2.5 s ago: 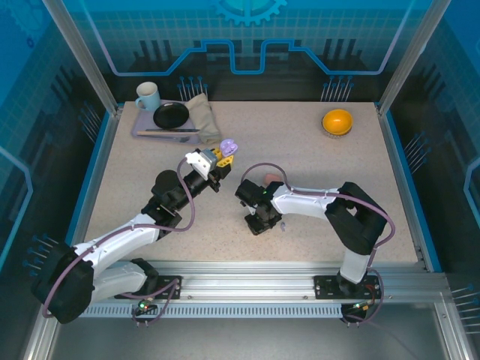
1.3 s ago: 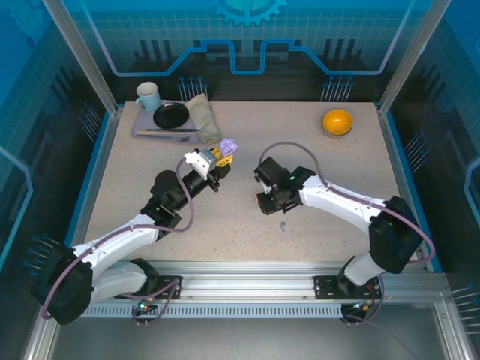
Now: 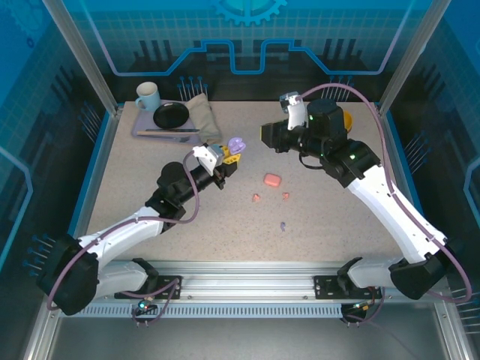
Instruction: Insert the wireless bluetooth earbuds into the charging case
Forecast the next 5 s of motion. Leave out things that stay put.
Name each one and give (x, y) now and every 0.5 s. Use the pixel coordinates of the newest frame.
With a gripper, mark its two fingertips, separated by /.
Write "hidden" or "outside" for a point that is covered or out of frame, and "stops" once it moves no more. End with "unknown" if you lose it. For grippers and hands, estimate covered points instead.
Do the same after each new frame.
robot's right gripper: (261, 129)/(267, 127) (243, 135)/(247, 131) (234, 140)/(239, 136) (235, 146)/(239, 142) (236, 146)/(240, 143) (236, 146)/(240, 143) (239, 141)/(242, 138) (237, 141)/(240, 138) (238, 140)/(242, 137) (238, 142)/(240, 139) (238, 146)/(240, 144)

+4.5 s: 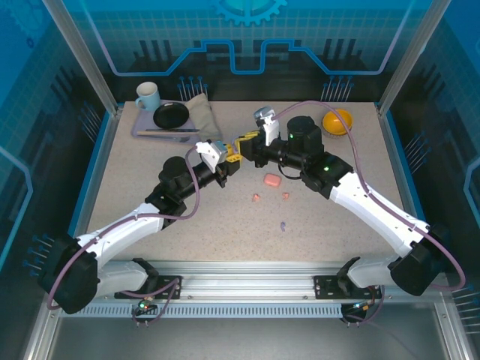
robot's right gripper: (238, 142)/(240, 139) (238, 146)/(240, 144) (235, 151)/(242, 145) (241, 140)/(257, 131) (275, 147)/(295, 149) (287, 217)/(303, 221) (284, 223)/(294, 226) (280, 223)/(288, 225) (281, 224)/(288, 226) (282, 224)/(288, 225) (281, 222)/(285, 222)

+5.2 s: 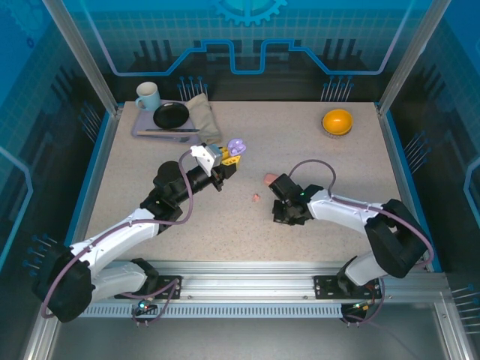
purple round charging case: (235, 147) (235, 147) (235, 146) (237, 144) (239, 141) (241, 139) (241, 137) (241, 137) (241, 138) stops
purple earbud: (233, 151) (233, 150) (233, 150) (234, 148) (237, 145) (239, 142) (239, 141) (239, 141) (239, 142) stops
robot's left gripper: (235, 152)/(239, 156) (234, 151)/(238, 155) (234, 151)/(237, 155) (235, 148)/(239, 152) (238, 144)/(242, 148) stops
robot's right gripper: (279, 217)/(283, 218) (281, 196)/(285, 197) (279, 156)/(283, 157) (271, 132)/(275, 133) (263, 115)/(266, 115) (250, 123)/(252, 121) (247, 132)/(249, 131) (247, 132)/(249, 131) (248, 134)/(250, 133) (248, 138)/(252, 135) (256, 132)/(268, 128)

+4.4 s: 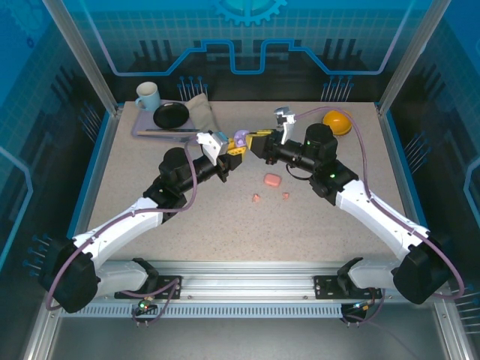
purple round charging case: (241, 139) (243, 141) (244, 143) (245, 146) (246, 149) (247, 153) (247, 158) (238, 170) (229, 182) stops
robot's left gripper: (241, 144)/(244, 147) (241, 143)/(244, 147) (241, 145)/(244, 149) (244, 151)/(247, 155) (248, 156)/(250, 160) (248, 158)/(250, 162) (245, 163)/(248, 165) (237, 179)/(240, 178) (224, 187)/(234, 183) (201, 169)/(221, 161) (186, 161)/(206, 149)
robot's right gripper: (248, 138)/(251, 136) (252, 137)/(263, 132) (246, 102)/(260, 102) (243, 137)/(258, 138) (250, 142)/(265, 139) (253, 154)/(270, 148) (279, 159)/(296, 161) (279, 167)/(295, 170) (278, 169)/(296, 173) (271, 167)/(294, 173) (266, 168)/(287, 173)

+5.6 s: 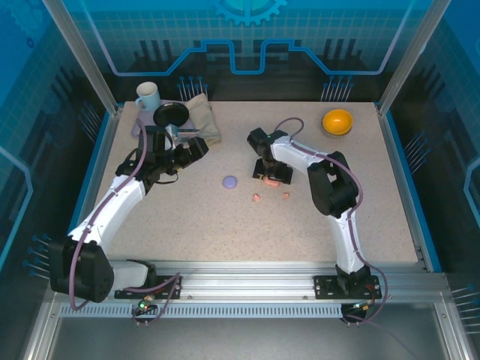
pink charging case: (272, 180) (269, 180) (267, 176) (259, 166) (247, 160) (241, 158) (239, 159) (239, 158) (239, 157) stops
robot's left gripper: (186, 160)/(205, 148) (186, 161)/(205, 148) (186, 161)/(205, 148) (198, 178)/(216, 168) (220, 174)/(234, 170) (226, 167)/(238, 164) (232, 163)/(241, 160) (236, 161)/(241, 159) (237, 160)/(240, 159) (237, 162)/(241, 161) (234, 160)/(236, 159)
robot's right gripper: (263, 178)/(284, 182) (263, 178)/(277, 182) (260, 175)/(274, 178) (253, 163)/(266, 167) (239, 152)/(250, 162) (237, 151)/(246, 163) (234, 153)/(244, 164) (234, 153)/(244, 165) (235, 153)/(244, 164) (245, 133)/(255, 152) (266, 148)/(278, 154)

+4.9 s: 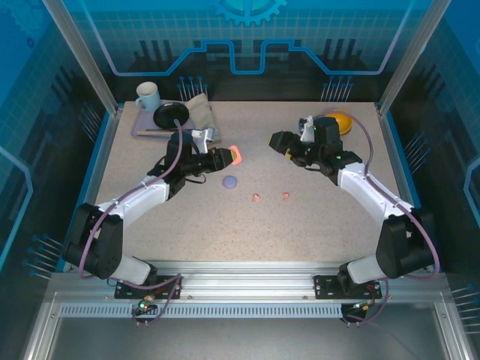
pink charging case: (234, 155) (239, 162) (240, 162) (241, 161) (242, 161) (244, 159) (245, 158) (247, 155) (253, 153) (254, 165) (247, 173)
robot's left gripper: (232, 157)/(235, 156) (238, 163)/(240, 163) (238, 163)/(240, 162) (239, 163)/(241, 163) (240, 162)/(242, 161) (243, 161)/(245, 160) (244, 160)/(246, 160) (243, 159)/(250, 159) (235, 144)/(244, 147) (232, 170)/(242, 169) (233, 176)/(241, 175)
robot's right gripper: (269, 142)/(282, 151) (249, 161)/(259, 161) (244, 161)/(252, 161) (261, 161)/(268, 164) (254, 164)/(258, 165) (250, 165)/(254, 165) (250, 163)/(251, 163) (251, 159)/(251, 159) (262, 154)/(262, 154) (262, 165)/(262, 164) (251, 175)/(251, 175)

